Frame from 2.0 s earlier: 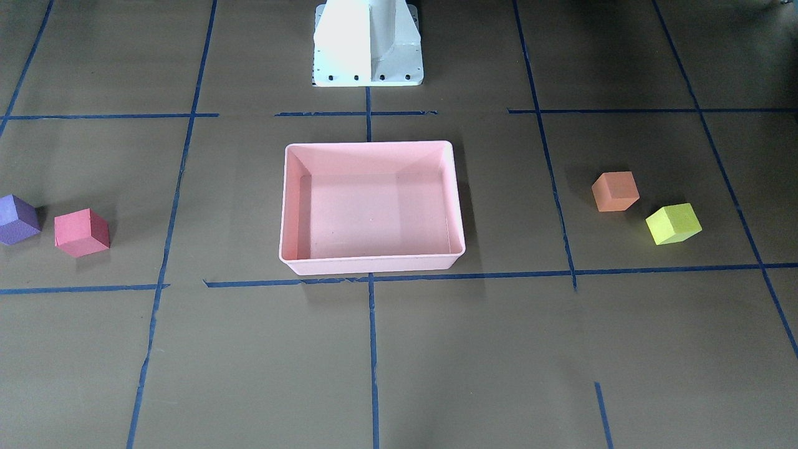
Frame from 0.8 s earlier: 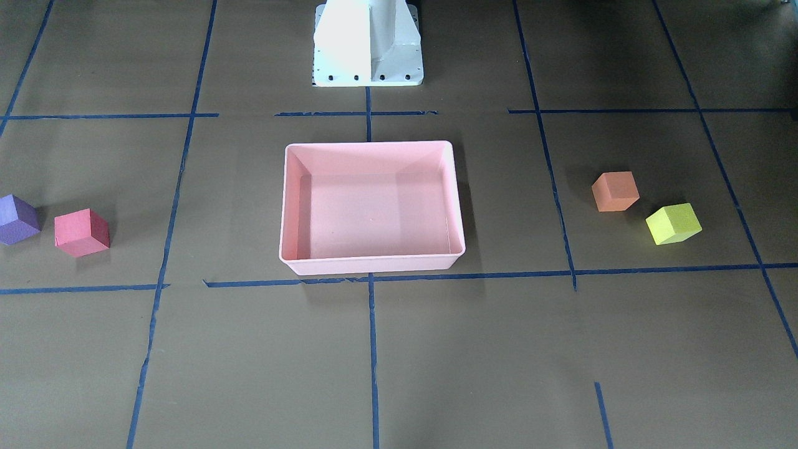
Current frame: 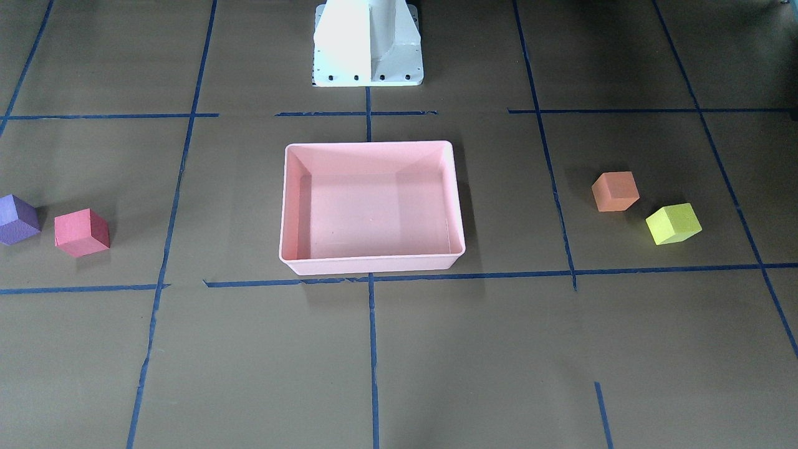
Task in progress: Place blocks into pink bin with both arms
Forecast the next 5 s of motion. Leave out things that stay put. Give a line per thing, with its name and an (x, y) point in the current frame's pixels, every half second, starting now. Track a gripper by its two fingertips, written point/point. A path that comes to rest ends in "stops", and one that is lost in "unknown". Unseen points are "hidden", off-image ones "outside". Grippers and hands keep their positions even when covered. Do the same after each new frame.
purple block: (16, 220) (16, 220) (16, 220) (16, 220) (17, 220) (18, 221) (62, 205) (132, 180) (217, 167) (313, 160) (328, 174)
robot's left gripper: outside/(790, 119) outside/(790, 119) outside/(790, 120) outside/(790, 120) outside/(790, 121) outside/(790, 121) outside/(790, 121) outside/(771, 132) (741, 162)/(700, 152) (667, 172)/(630, 167) (643, 179)/(606, 178)
robot's right gripper: outside outside (14, 194)/outside (21, 199)/outside (33, 203)/outside (33, 215)/(3, 228) (44, 194)/(13, 208) (124, 172)/(92, 184) (268, 152)/(238, 159) (335, 158)/(306, 161) (347, 176)/(316, 178)

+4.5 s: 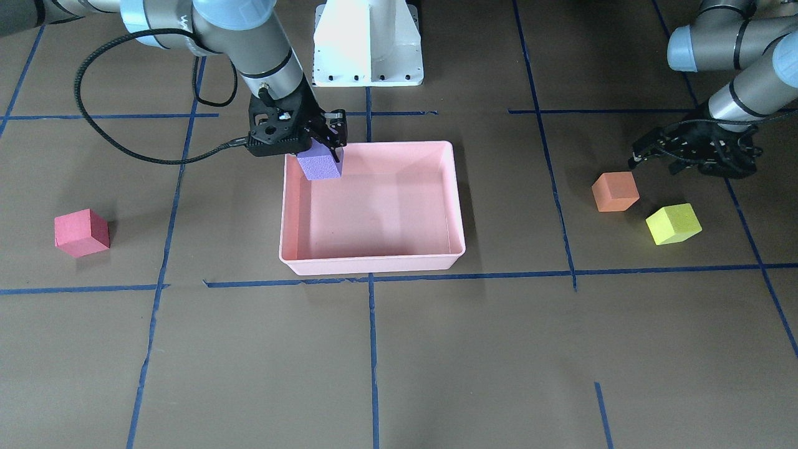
purple block: (319, 160) (328, 175) (338, 191) (344, 202) stops
pink block: (81, 232) (81, 232) (81, 232) (81, 232) (81, 232) (81, 232) (81, 233) (81, 234) (83, 232) (91, 226) (110, 213)
orange block: (615, 191) (613, 192) (611, 193) (587, 191) (516, 182) (444, 174) (410, 182) (398, 199) (393, 206) stops
robot's left gripper: (665, 173)/(628, 168) (642, 180)/(605, 179) (627, 190)/(590, 191) (605, 197)/(582, 197) (536, 193)/(513, 191) (438, 174)/(414, 172) (413, 178)/(388, 176) (419, 174)/(379, 169) (418, 172)/(377, 167) (418, 172)/(378, 167) (422, 161)/(379, 150)
robot's right gripper: (336, 159)/(307, 162) (348, 176)/(315, 178) (330, 184)/(284, 185) (229, 195)/(181, 193) (131, 210)/(77, 210) (88, 223)/(31, 225) (88, 237)/(32, 247) (104, 238)/(54, 251) (111, 226)/(64, 239) (111, 223)/(66, 236) (115, 219)/(84, 228)

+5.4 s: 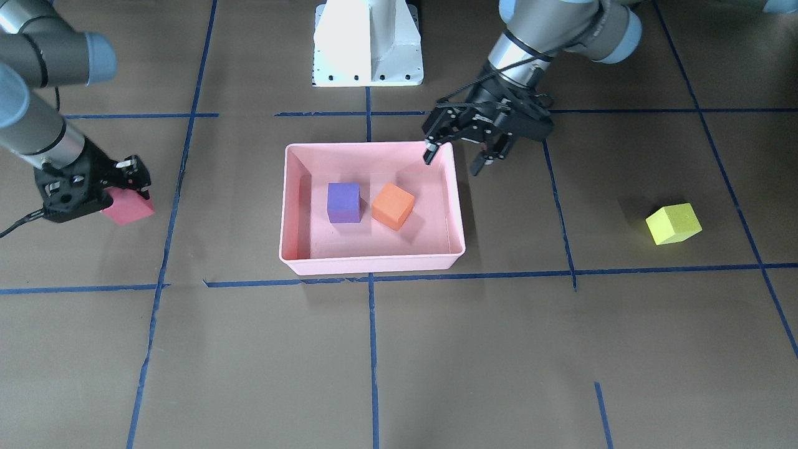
pink block: (125, 203) (194, 190) (263, 176) (311, 168) stops
yellow block: (673, 223) (673, 223) (673, 223) (673, 223) (673, 223) (673, 223) (674, 224) (674, 224) (653, 219) (574, 198) (511, 183)
robot's left gripper: (466, 175)/(423, 164) (544, 190)/(501, 182) (623, 198)/(578, 191) (675, 203)/(629, 197) (690, 205)/(643, 198) (703, 205)/(660, 202) (700, 217)/(661, 222) (698, 219)/(660, 227) (682, 227)/(660, 231) (613, 208)/(595, 211) (482, 151)/(463, 154)
robot's right gripper: (147, 196)/(115, 206) (237, 158)/(203, 170) (304, 154)/(272, 164) (329, 160)/(296, 170) (330, 147)/(285, 161) (292, 130)/(242, 144) (263, 126)/(213, 138) (263, 125)/(213, 137) (263, 122)/(212, 134) (255, 117)/(204, 130) (246, 118)/(194, 130)

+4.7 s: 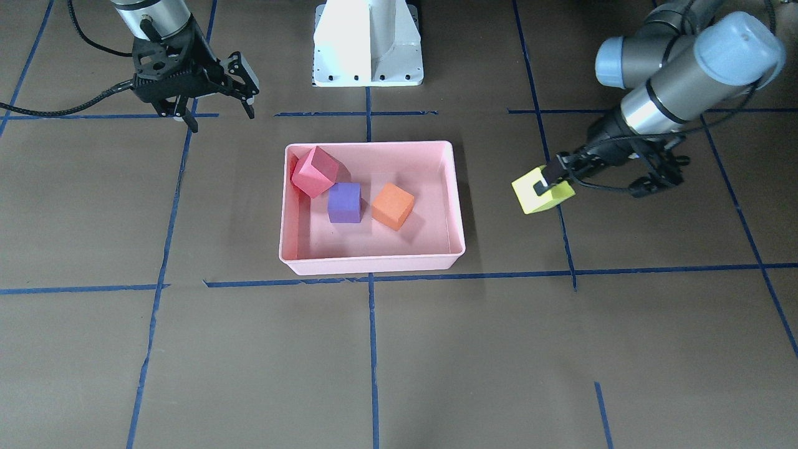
yellow block: (542, 190) (491, 178) (439, 167) (419, 179) (418, 187) stops
robot's left gripper: (558, 191)/(540, 195) (456, 140)/(437, 143) (435, 141)/(413, 143) (445, 137)/(410, 140) (494, 141)/(459, 141) (613, 140)/(575, 135) (724, 133)/(679, 121) (782, 115)/(736, 108) outside/(770, 112) outside/(792, 127) outside
robot's right gripper: (251, 116)/(199, 129) (240, 119)/(188, 131) (209, 120)/(157, 128) (193, 123)/(141, 129) (133, 126)/(78, 131) (48, 123)/outside outside outside stops

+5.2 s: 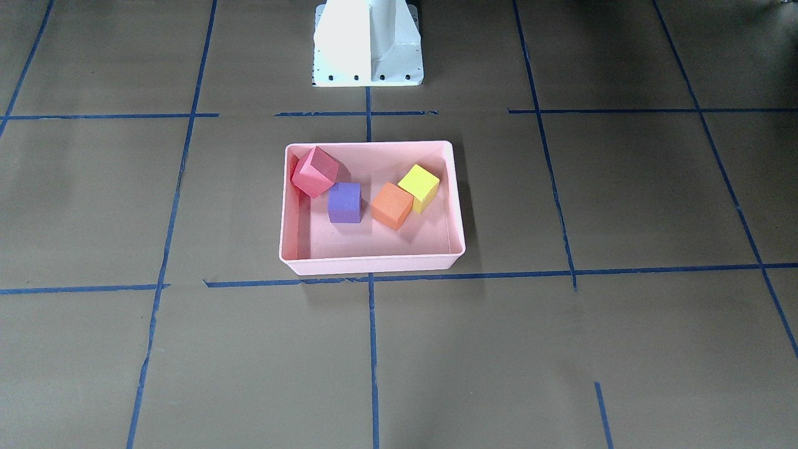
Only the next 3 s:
robot's left gripper: outside outside outside outside/(797, 119) outside outside outside

